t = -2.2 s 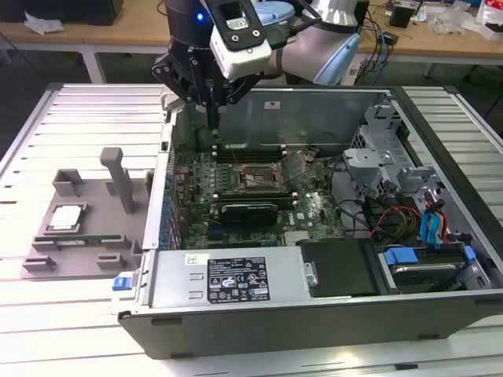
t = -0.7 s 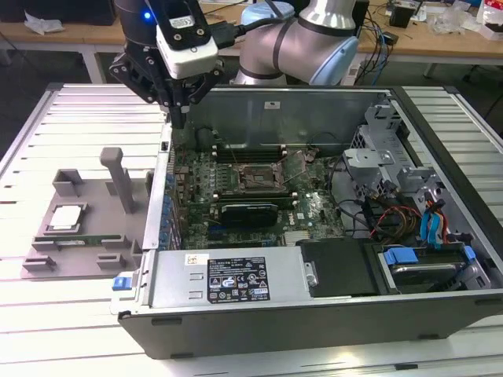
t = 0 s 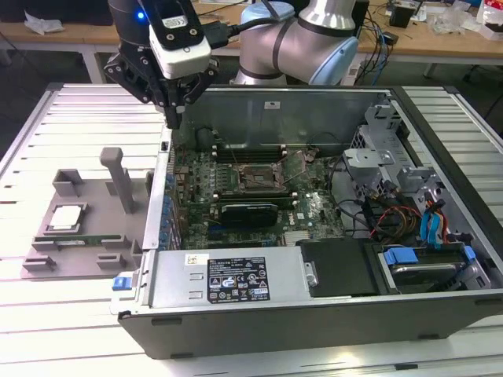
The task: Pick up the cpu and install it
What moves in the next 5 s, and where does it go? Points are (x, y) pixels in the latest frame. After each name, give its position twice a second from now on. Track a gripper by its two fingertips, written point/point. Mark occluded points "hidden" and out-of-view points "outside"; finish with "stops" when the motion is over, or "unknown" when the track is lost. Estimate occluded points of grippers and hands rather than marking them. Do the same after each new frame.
gripper: (177, 145)/(177, 145) (170, 145)/(169, 145) (166, 145)/(166, 145) (157, 145)/(156, 145) (150, 146)/(149, 146) (144, 146)/(143, 146) (136, 146)/(136, 146) (131, 146)/(130, 146) (125, 146)/(125, 146) (120, 147)/(119, 147) (113, 147)/(112, 147)

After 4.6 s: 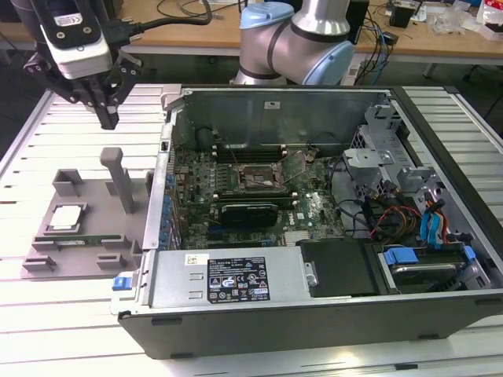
gripper: (118, 147)/(117, 147) (112, 147)/(111, 147) (103, 147)/(103, 147) (95, 147)/(95, 147) (88, 148)/(88, 148) (81, 148)/(81, 148) (68, 149)/(68, 149) (63, 149)/(63, 149) (57, 149)/(57, 149) (49, 150)/(48, 150) (39, 150)/(39, 150)

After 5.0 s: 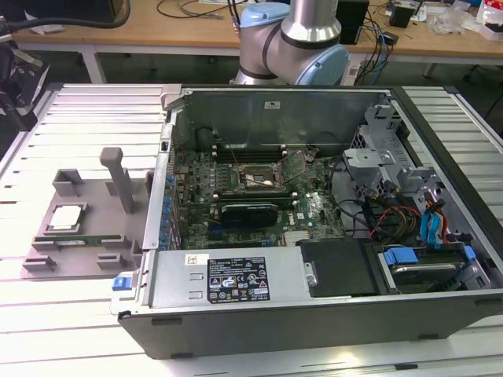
gripper: (39, 150)/(39, 150) (39, 150)/(38, 150) (39, 150)/(38, 150) (39, 150)/(38, 150) (46, 150)/(31, 150) (56, 149)/(18, 149) (57, 148)/(15, 148) (58, 149)/(15, 149) (58, 151)/(17, 151) stops

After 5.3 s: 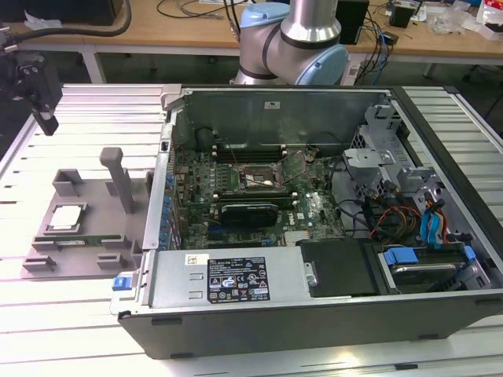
gripper: (60, 154)/(19, 154) (61, 155)/(20, 155) (63, 158)/(22, 158) (63, 159)/(22, 159) (64, 160)/(23, 161) (65, 162)/(25, 163) (66, 164)/(26, 164) (68, 166)/(28, 167) (69, 168)/(29, 168) (69, 169)/(30, 170) (70, 171)/(31, 172)

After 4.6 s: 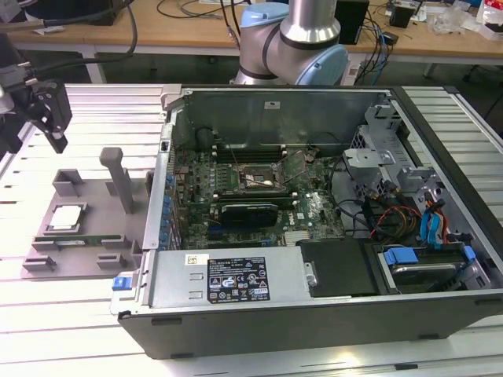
gripper: (70, 169)/(30, 170) (71, 171)/(31, 172) (72, 174)/(33, 174) (73, 176)/(35, 177) (73, 180)/(35, 181) (70, 181)/(32, 183) (70, 183)/(33, 185) (71, 186)/(34, 188) (73, 190)/(36, 191) (72, 193)/(35, 194) (73, 196)/(36, 197)

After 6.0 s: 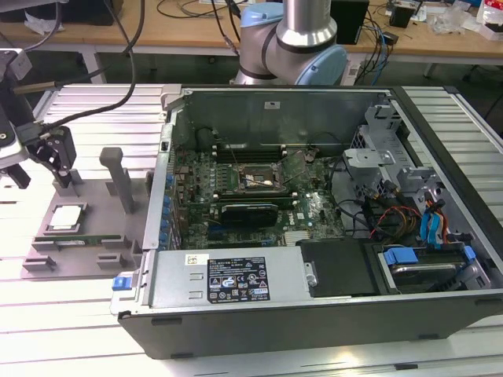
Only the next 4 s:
gripper: (74, 200)/(38, 201) (75, 202)/(40, 203) (76, 203)/(40, 204) (77, 204)/(42, 206) (78, 206)/(43, 207) (79, 208)/(44, 209) (85, 218)/(52, 220) stops

